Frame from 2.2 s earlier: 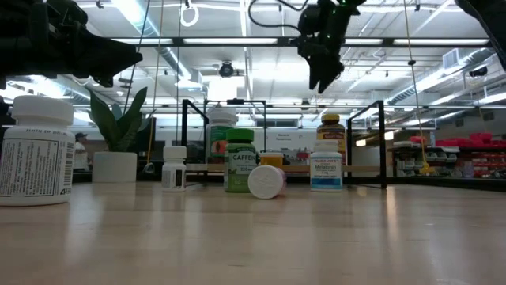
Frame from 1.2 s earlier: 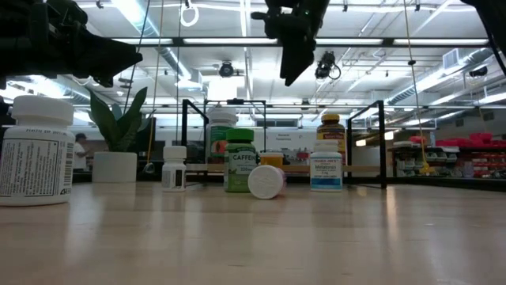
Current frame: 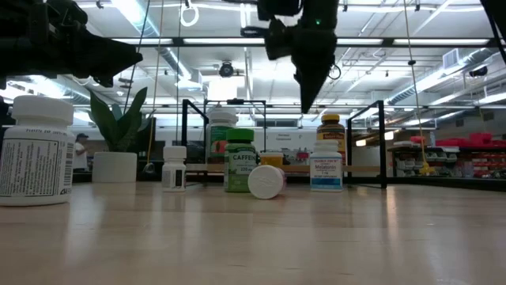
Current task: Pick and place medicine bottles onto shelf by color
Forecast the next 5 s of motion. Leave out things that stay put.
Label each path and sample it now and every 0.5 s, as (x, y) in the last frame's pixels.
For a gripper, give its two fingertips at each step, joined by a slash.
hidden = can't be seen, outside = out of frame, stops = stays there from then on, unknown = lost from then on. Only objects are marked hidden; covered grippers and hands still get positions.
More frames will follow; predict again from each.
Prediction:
white melatonin bottle with blue label: (326, 165) (327, 165) (327, 165) (328, 165) (347, 142) (349, 134) (332, 137) (315, 144) stops
robot's right gripper: (306, 109)/(305, 113) (322, 139)/(322, 140) (324, 147)/(324, 148) (323, 148)/(324, 149) (341, 124)/(338, 126) (344, 120)/(339, 121) (328, 126)/(324, 126) (313, 132)/(309, 132) (313, 133)/(309, 134) (313, 133)/(309, 133) (290, 111)/(290, 112)

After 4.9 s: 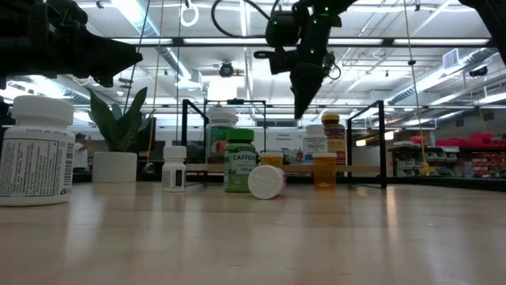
green caffeine bottle: (240, 161) (240, 161) (240, 161) (240, 161) (240, 161) (240, 161) (240, 161) (240, 161) (240, 161) (240, 146) (249, 129)
robot's right gripper: (297, 117)/(296, 118) (261, 82)/(261, 87) (220, 42)/(221, 57) (197, 29)/(200, 48) (202, 53)/(206, 68) (203, 87)/(208, 94) (226, 120)/(227, 125) (234, 131)/(234, 135) (235, 135)/(235, 138) (235, 127)/(235, 130) (244, 100)/(246, 103)

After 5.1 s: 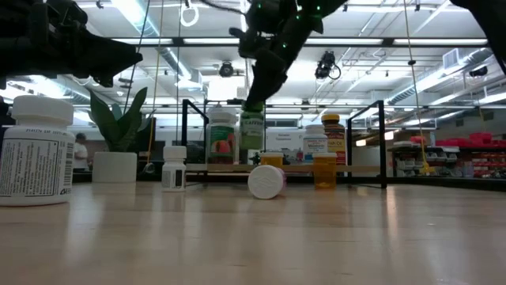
green caffeine bottle: (251, 126) (254, 139) stops
robot's left gripper: (143, 58)/(136, 51) (143, 59)/(136, 51) (143, 59)/(136, 51) (143, 59)/(136, 51) (143, 59)/(136, 51) (143, 59)/(136, 51) (143, 59)/(136, 51) (143, 59)/(136, 51) (143, 68)/(137, 57) (122, 61)/(108, 46) (47, 91)/(0, 70)
robot's right gripper: (247, 105)/(249, 108) (248, 119)/(251, 122) (249, 121)/(252, 123) (248, 120)/(251, 123) (248, 120)/(251, 123) (247, 91)/(251, 97) (256, 70)/(255, 86) (268, 86)/(262, 99) (274, 77)/(265, 91) (296, 100)/(287, 109) (305, 84)/(298, 93)

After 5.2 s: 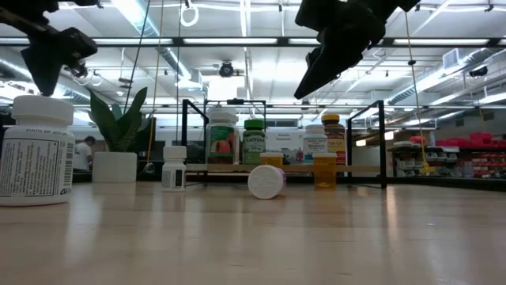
white aspirin bottle: (37, 151) (37, 151) (37, 151) (94, 151) (160, 150) (221, 150) (225, 151) (229, 152) (227, 151) (230, 150) (225, 151)
robot's left gripper: (47, 97)/outside (72, 117)/outside (77, 140)/outside (71, 141)/(12, 139) (155, 133)/(132, 133) (228, 137)/(217, 138) (236, 139)/(210, 145) (239, 138)/(210, 146) (237, 140)/(219, 142) (222, 144)/(239, 136) (222, 144)/(236, 136)
robot's right gripper: (303, 90)/(296, 97) (295, 84)/(289, 92) (292, 81)/(287, 90) (291, 80)/(286, 89) (312, 72)/(306, 82) (333, 68)/(327, 77) (342, 83)/(333, 89) (342, 64)/(333, 72) (340, 63)/(332, 71) (337, 56)/(329, 67) (333, 52)/(324, 62)

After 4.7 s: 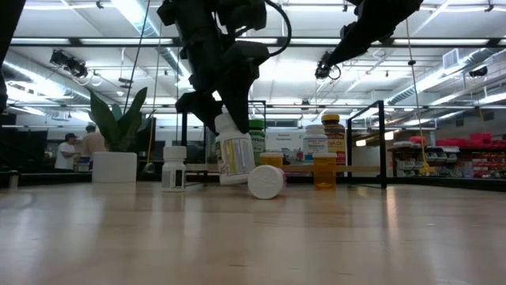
white aspirin bottle: (233, 150) (221, 152) (207, 159) (205, 159) (204, 159) (202, 159) (200, 159) (198, 159) (200, 159) (203, 159) (208, 159)
robot's left gripper: (226, 143)/(244, 134) (218, 145)/(231, 138) (206, 151)/(215, 147) (212, 146)/(220, 140) (224, 137)/(202, 138) (215, 138)/(180, 139) (219, 137)/(172, 142) (218, 137)/(180, 142) (215, 138)/(183, 142) (200, 140)/(198, 139) (200, 140)/(209, 139)

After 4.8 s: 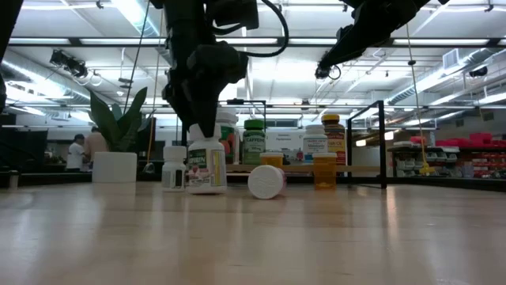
white aspirin bottle: (207, 159) (208, 160) (210, 160) (212, 160) (221, 159) (245, 120) (266, 97) (273, 105) (267, 116) hidden hidden
robot's left gripper: (197, 141)/(209, 138) (201, 139)/(212, 139) (220, 136)/(197, 142) (226, 135)/(194, 142) (228, 134)/(211, 139) (255, 93)/(246, 96) (266, 70)/(261, 72) (272, 89)/(271, 93) (260, 106)/(259, 110) (262, 117)/(260, 122) (255, 123)/(253, 127)
robot's right gripper: (329, 57)/(321, 66) (329, 57)/(320, 66) (328, 56)/(319, 64) (328, 56)/(319, 64) (327, 58)/(319, 66) (336, 44)/(331, 50) (345, 27)/(341, 36) (344, 33)/(340, 41) stops

